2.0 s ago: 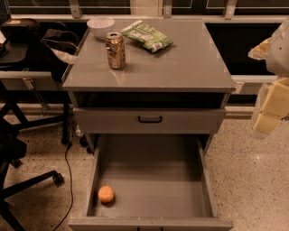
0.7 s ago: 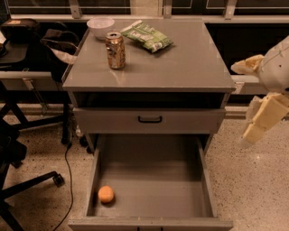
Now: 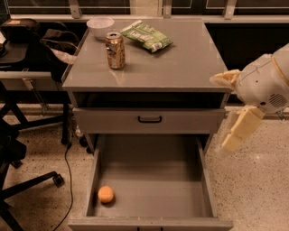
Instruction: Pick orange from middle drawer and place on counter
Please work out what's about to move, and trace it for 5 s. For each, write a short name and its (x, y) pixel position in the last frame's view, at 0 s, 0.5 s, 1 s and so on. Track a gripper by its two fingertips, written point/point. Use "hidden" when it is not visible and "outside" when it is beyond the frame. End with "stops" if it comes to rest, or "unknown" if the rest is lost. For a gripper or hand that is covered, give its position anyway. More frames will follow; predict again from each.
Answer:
robot gripper: (219, 152)/(210, 80) (199, 166)/(200, 87) (182, 176)/(189, 93) (159, 175)/(168, 97) (144, 175)/(153, 103) (139, 177)/(149, 109) (135, 180)/(145, 116) (130, 181)/(140, 122) (131, 183)/(139, 129) (130, 185)/(137, 131) (127, 188)/(135, 136)

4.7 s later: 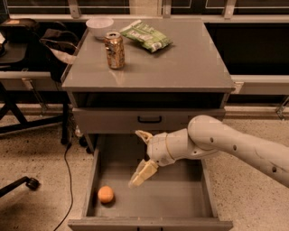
robot gripper: (130, 186)/(136, 132) (126, 189)/(134, 139) (122, 193)/(132, 145) (119, 196)/(130, 150) (115, 198)/(126, 154) (112, 201)/(124, 158) (110, 204)/(124, 162) (110, 206)/(124, 165) (111, 208)/(124, 168) (110, 209)/(121, 169) (109, 209)/(119, 170)

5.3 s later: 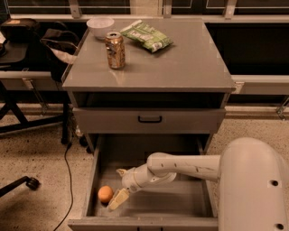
orange: (106, 194) (106, 194) (106, 194) (106, 194) (106, 194) (106, 194) (106, 194) (106, 194) (105, 194) (105, 192) (107, 187)
robot gripper: (108, 210)/(117, 171) (108, 210)/(118, 171) (106, 211)/(119, 172) (105, 212)/(119, 173) (101, 212)/(114, 173) (98, 213)/(111, 175) (97, 210)/(109, 179) (98, 202)/(106, 183) (98, 202)/(106, 183) (98, 200)/(105, 182) (101, 195)/(105, 178)

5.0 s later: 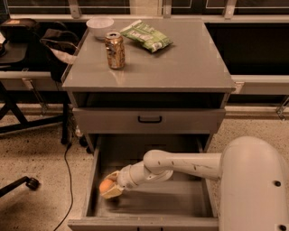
orange: (107, 187) (114, 181) (121, 175) (125, 171) (125, 171) (125, 172) (126, 170) (122, 165) (114, 153) (109, 139) (103, 122)
robot gripper: (101, 195)/(105, 178) (108, 189)/(111, 172) (116, 183)/(117, 166) (119, 180)/(120, 162) (118, 181)/(120, 161) (117, 183)/(121, 160) (116, 180)/(123, 157) (112, 175)/(119, 152) (104, 164)/(111, 139) (98, 151)/(104, 124) (91, 135)/(99, 107)

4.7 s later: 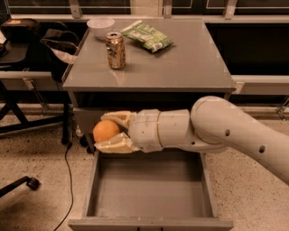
orange: (106, 132) (101, 117) (99, 102) (99, 99) (103, 89) (110, 76) (116, 71) (121, 68) (123, 67) (126, 66) (127, 65)
robot gripper: (95, 145)/(101, 117) (89, 130)/(97, 102) (84, 113)/(97, 87) (85, 110)/(97, 84) (90, 100)/(101, 74) (97, 87)/(108, 62) (104, 81)/(114, 57) (110, 78)/(119, 55) (112, 77)/(122, 55) (115, 75)/(125, 54) (116, 74)/(126, 53)

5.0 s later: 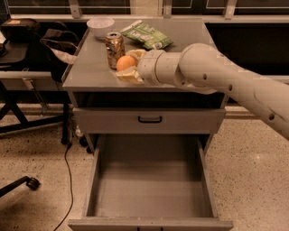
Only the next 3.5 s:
orange: (127, 65) (123, 62) (124, 57) (127, 55) (131, 56) (135, 58) (137, 59) (138, 60)
robot gripper: (116, 74)/(126, 53) (112, 71)/(122, 50) (113, 67)/(123, 45) (116, 64)/(126, 43) (121, 64)/(131, 45) (125, 66)/(136, 47) (127, 68)/(138, 49) (128, 68)/(138, 50)

